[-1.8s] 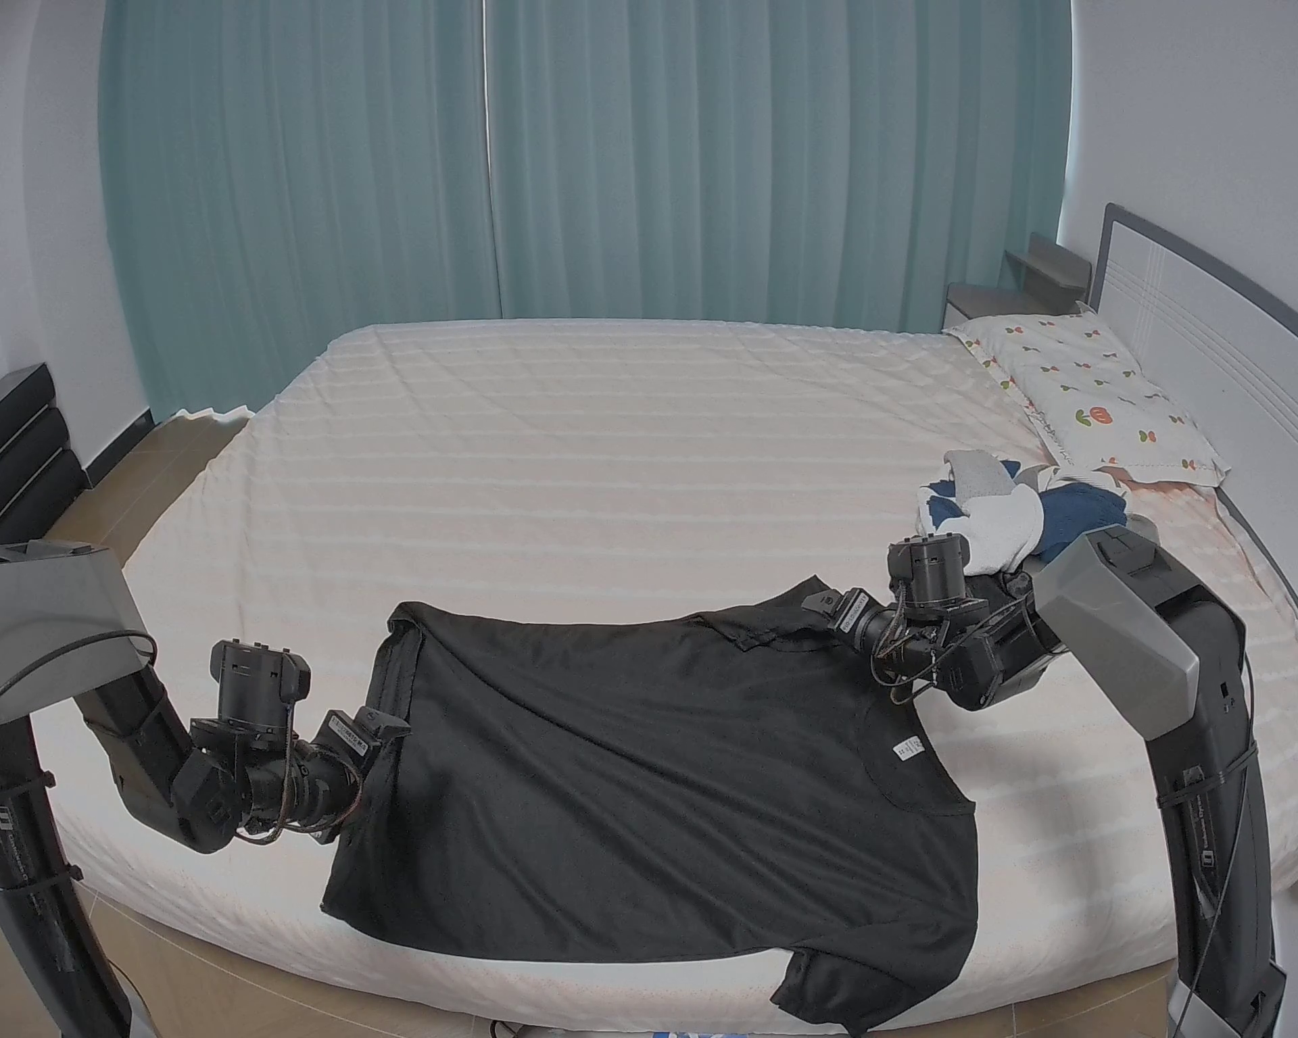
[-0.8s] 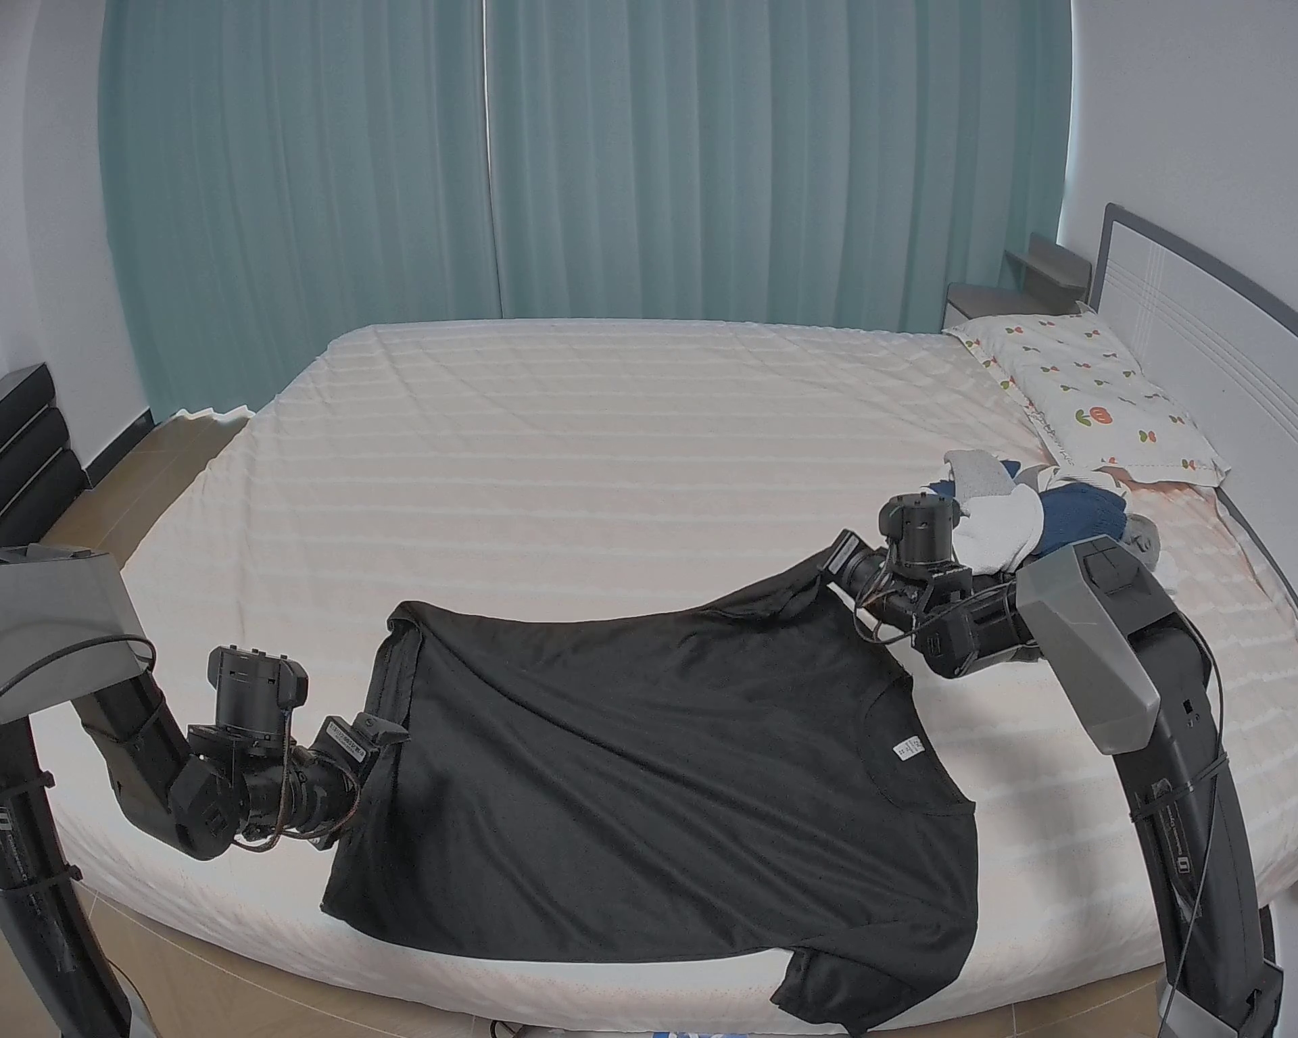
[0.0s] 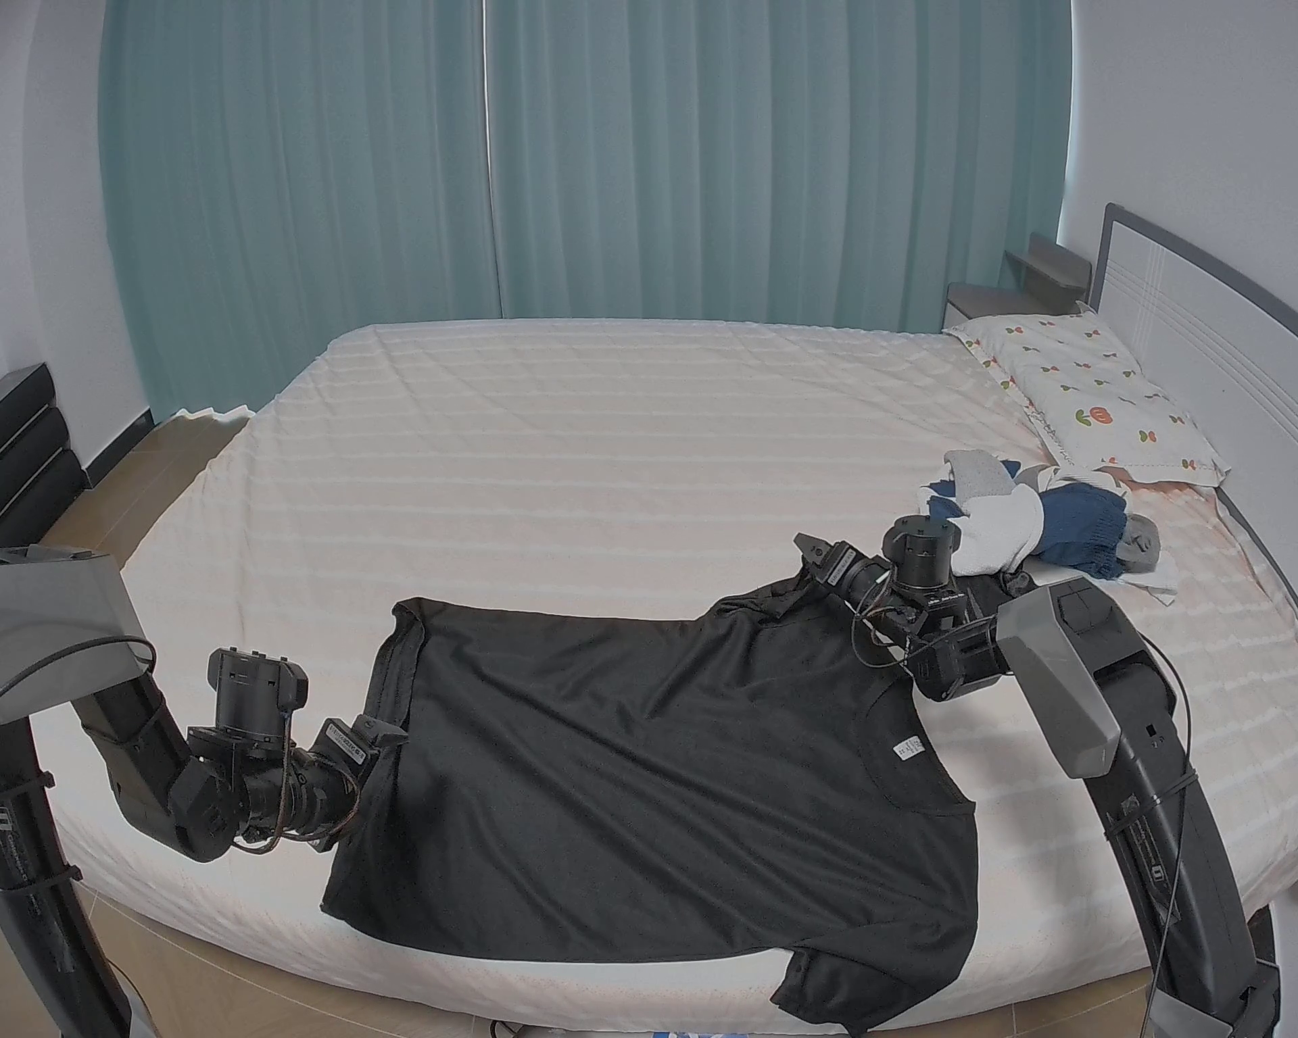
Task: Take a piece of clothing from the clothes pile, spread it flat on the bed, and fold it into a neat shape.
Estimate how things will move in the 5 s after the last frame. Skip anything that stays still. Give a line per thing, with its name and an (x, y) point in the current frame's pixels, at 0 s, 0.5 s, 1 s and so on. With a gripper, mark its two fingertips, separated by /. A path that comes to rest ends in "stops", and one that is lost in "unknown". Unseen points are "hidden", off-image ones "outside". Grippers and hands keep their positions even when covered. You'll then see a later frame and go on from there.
black T-shirt: (663, 789) (663, 789) (664, 788) (664, 787) (665, 787) (664, 773) (663, 760) stops
robot's left gripper: (363, 816)/(406, 737) (363, 816)/(406, 737) (363, 816)/(406, 737) (363, 816)/(406, 737) (364, 819)/(407, 740) (357, 825)/(398, 744) (341, 808)/(387, 732) (386, 780)/(440, 708) (400, 786)/(456, 720) (330, 805)/(386, 743) (313, 807)/(363, 740)
robot's right gripper: (806, 531)/(857, 568) (831, 573)/(886, 602) (855, 600)/(864, 605) (891, 591)/(894, 593) (879, 599)/(933, 635) (927, 679)/(983, 720) (945, 676)/(984, 742) (951, 681)/(986, 744) (955, 690)/(989, 753) (957, 693)/(991, 756) (955, 703)/(993, 763)

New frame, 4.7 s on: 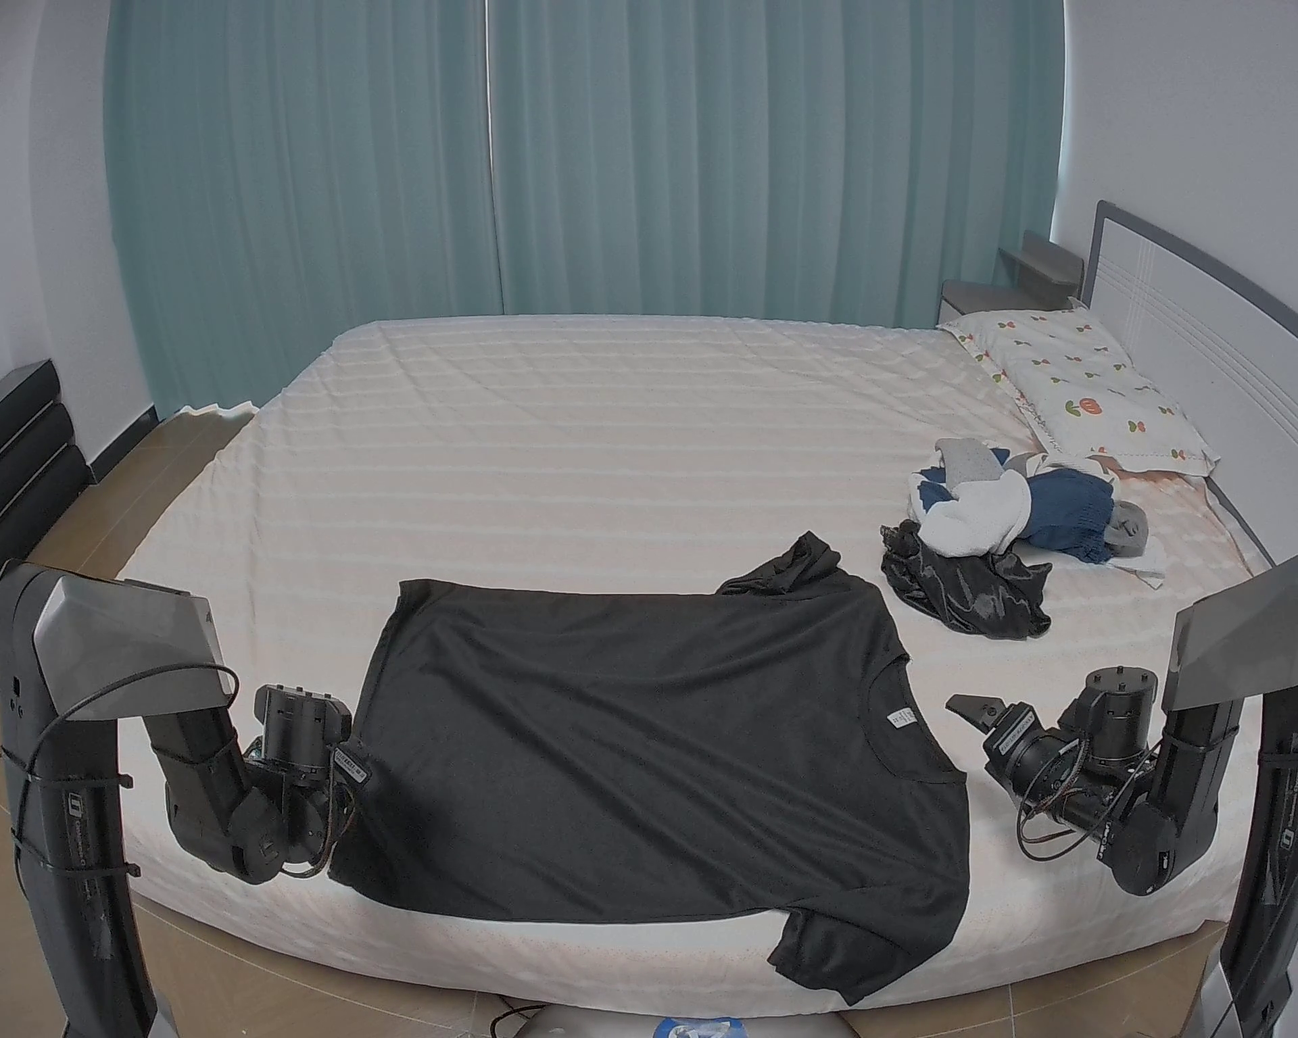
robot's left gripper: (307, 811)/(361, 747) (329, 819)/(378, 751) (313, 873)/(379, 836) (320, 893)/(392, 861) (336, 864)/(349, 859) (321, 884)/(326, 883) (312, 886)/(317, 885) (307, 880)/(312, 879) (296, 886)/(301, 885) (290, 889)/(296, 887) (265, 885)/(341, 863)
robot's right gripper: (955, 695)/(990, 758) (955, 716)/(996, 773) (953, 755)/(1000, 804) (948, 764)/(997, 813) (947, 767)/(996, 815) (948, 804)/(1006, 839) (918, 818)/(980, 848) (952, 847)/(956, 849) (975, 869)/(979, 870) (973, 884)/(979, 885) (946, 843)/(1010, 867)

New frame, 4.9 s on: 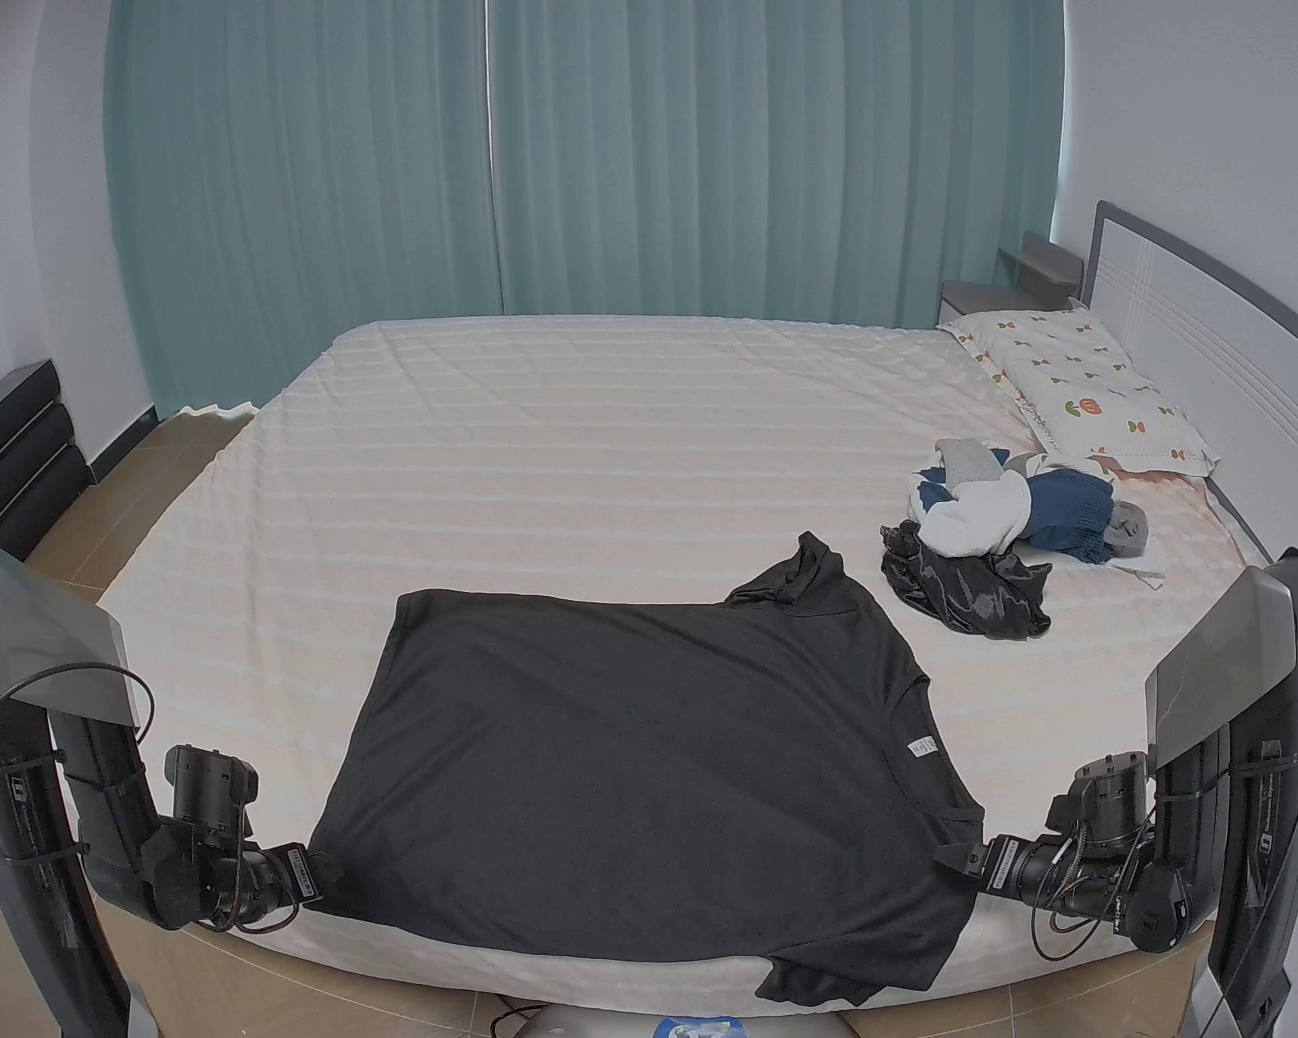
black T-shirt: (657, 781) (659, 781) (676, 781) (688, 782) (704, 783) (704, 809) stops
robot's left gripper: (260, 888)/(338, 869) (267, 862)/(331, 829) (263, 861)/(326, 827) (266, 862)/(330, 828) (266, 861)/(330, 828) (288, 843)/(346, 795) (333, 746)/(390, 690) (389, 648)/(446, 592) (425, 644)/(476, 589) (445, 636)/(470, 609) (430, 617)/(433, 614)

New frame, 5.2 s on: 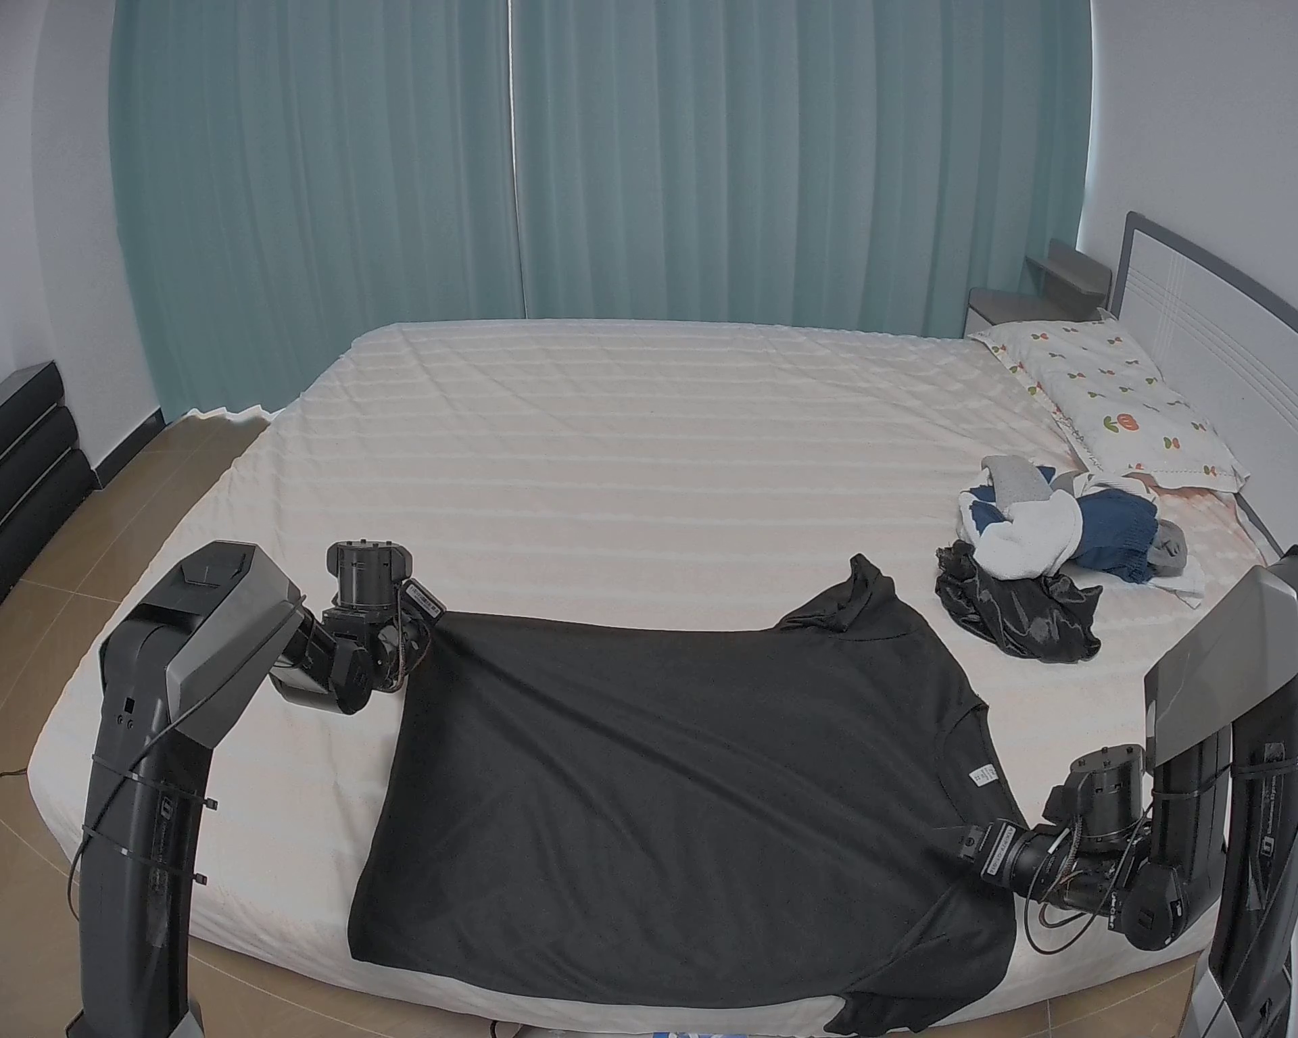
black T-shirt: (696, 811) (694, 813) (694, 813) (694, 813) (694, 794) (694, 763) (693, 741) (692, 735) (690, 728) stops
robot's left gripper: (415, 617)/(418, 614) (401, 620)/(409, 611) (386, 636)/(430, 571) (366, 724)/(414, 652) (358, 812)/(402, 735) (367, 852)/(419, 782) (355, 884)/(425, 839) (353, 853)/(431, 829) (372, 853)/(448, 838) (372, 837)/(447, 823) (392, 848)/(397, 847)
robot's right gripper: (937, 831)/(1000, 858) (939, 824)/(1001, 852) (958, 785)/(1016, 819) (977, 813)/(1041, 838) (954, 882)/(1026, 889) (951, 876)/(1023, 883) (949, 867)/(1020, 875) (947, 860)/(1018, 868) (944, 858)/(1014, 867) stops

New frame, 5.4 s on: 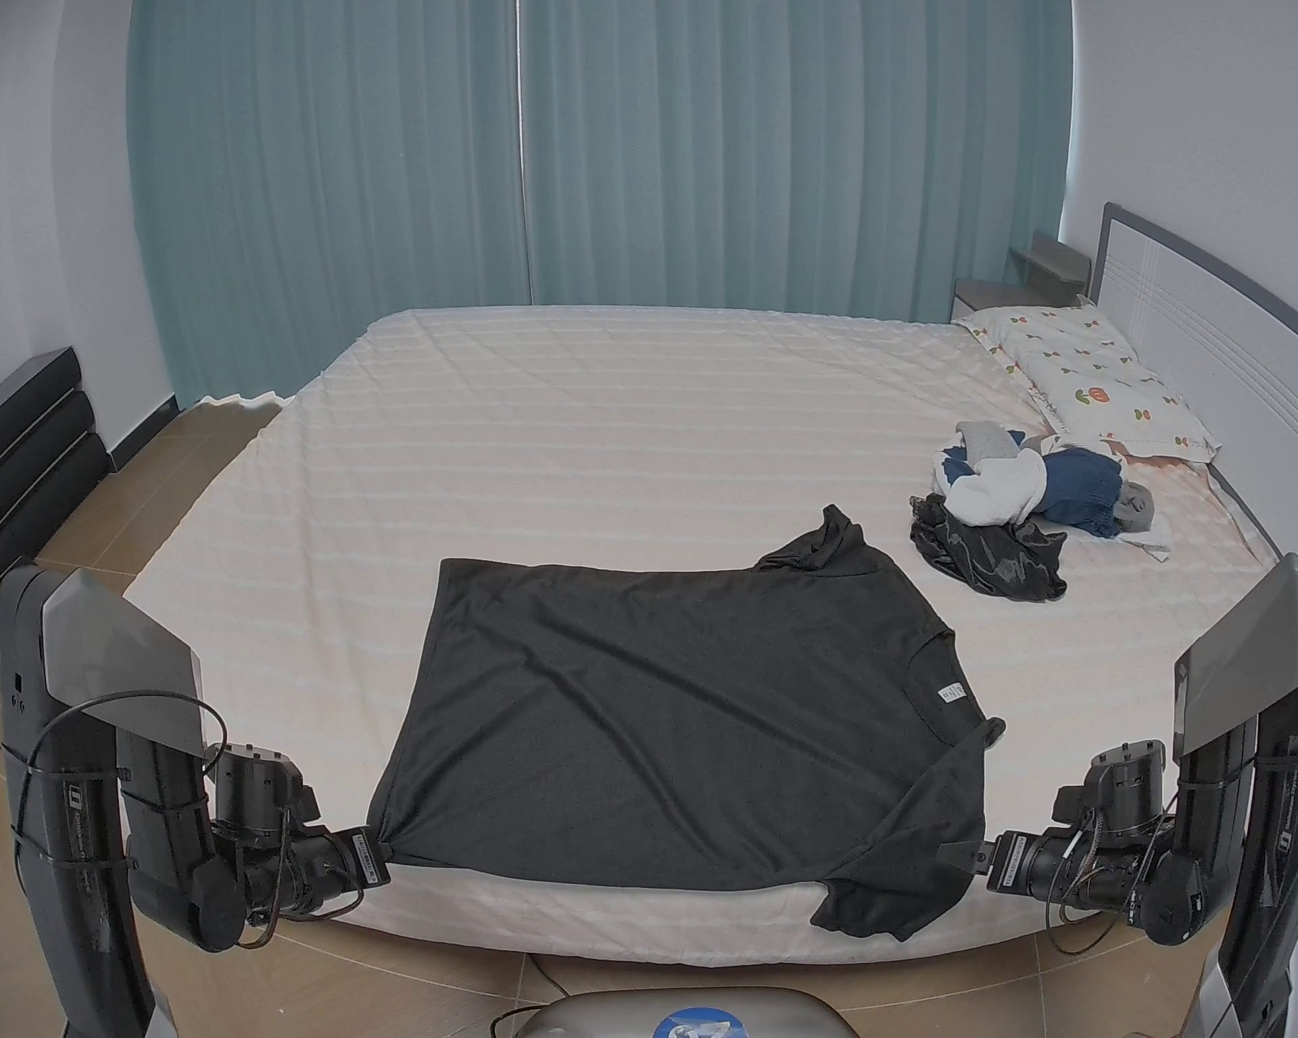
black T-shirt: (688, 724) (685, 722) (687, 717) (688, 714) (688, 714) (688, 714) (690, 715) (695, 718) (697, 724) (698, 735) (701, 750)
robot's left gripper: (382, 849)/(387, 848) (380, 838)/(385, 836) (379, 823)/(383, 821) (382, 807)/(386, 804) (382, 807)/(386, 804) (382, 807)/(386, 804) (382, 807)/(386, 804) (374, 808)/(378, 805) (355, 823)/(360, 822) (350, 864)/(355, 864) (361, 915)/(367, 916)
robot's right gripper: (945, 844)/(1012, 857) (941, 811)/(990, 824) (959, 761)/(962, 762) (931, 733)/(989, 753) (928, 802)/(986, 810) (908, 817)/(967, 824) (955, 831)/(958, 831) (990, 846)/(993, 846) (1004, 896)/(1007, 895) (1019, 891)/(1022, 891) (1031, 902)/(1035, 901)

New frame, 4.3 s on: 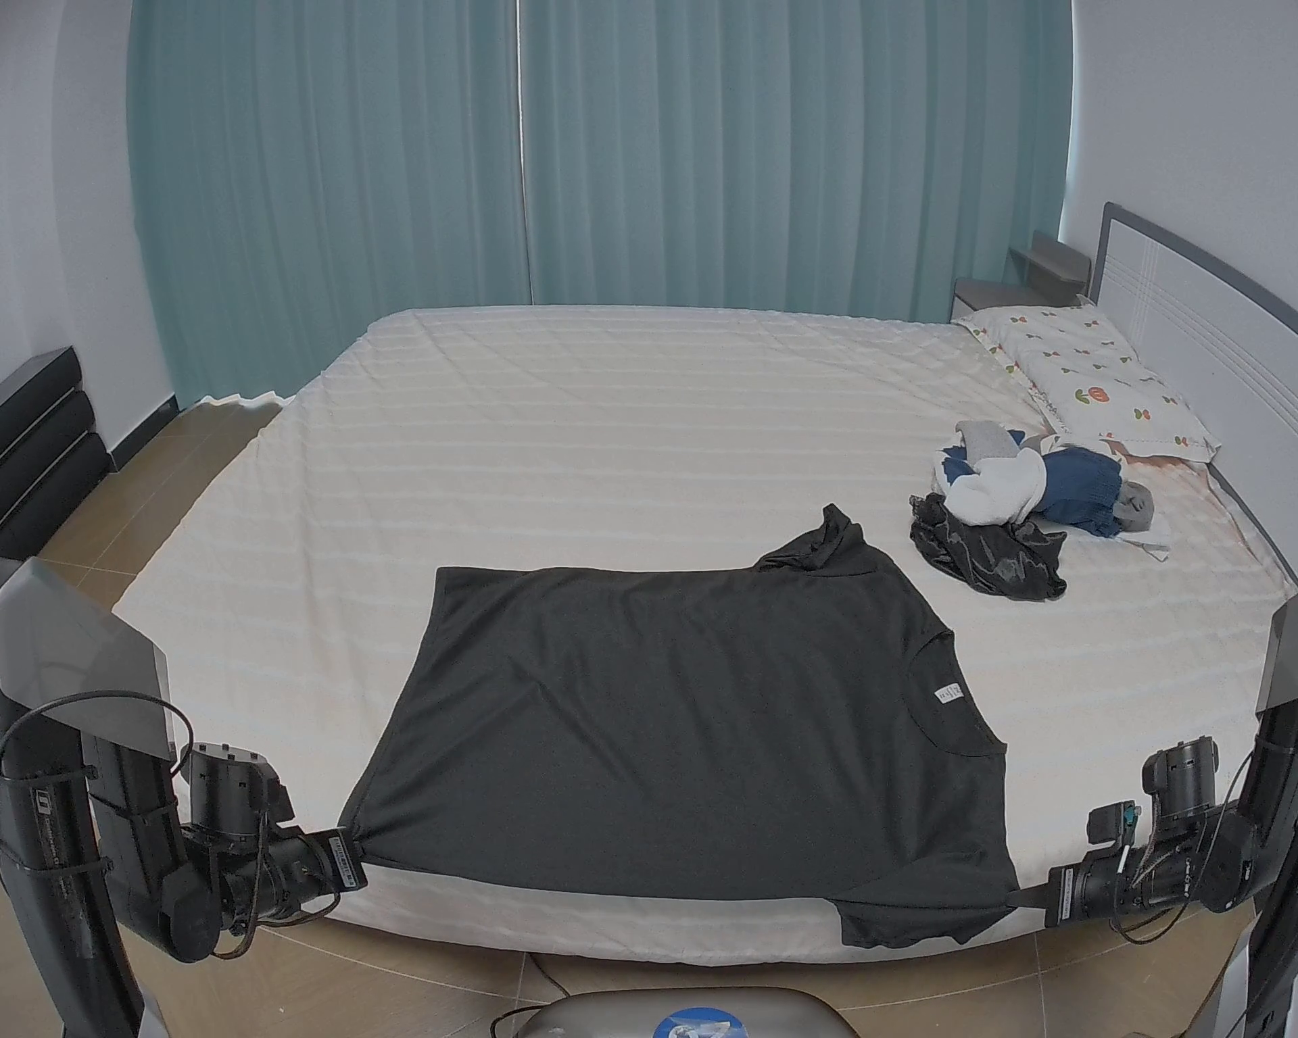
black T-shirt: (696, 730) (702, 742) (700, 762) (703, 744) (701, 729) (698, 718) stops
robot's left gripper: (350, 847)/(355, 846) (359, 892)/(364, 892) (357, 933)/(363, 934) (353, 881)/(359, 880) (361, 790)/(366, 788) (372, 769)/(377, 767) (387, 755)/(391, 752) (390, 749)/(404, 738) (361, 753)/(413, 691) (401, 765)/(456, 701) (406, 736)/(461, 674)
robot's right gripper: (1013, 893)/(1016, 893) (1024, 895)/(1027, 894) (1038, 907)/(1042, 906) (1043, 854)/(1046, 853) (1030, 762)/(1033, 762) (1009, 737)/(1012, 737) (985, 718)/(988, 719) (980, 709)/(984, 710) (955, 676)/(1005, 711) (921, 675)/(967, 723) (916, 687)/(960, 738)

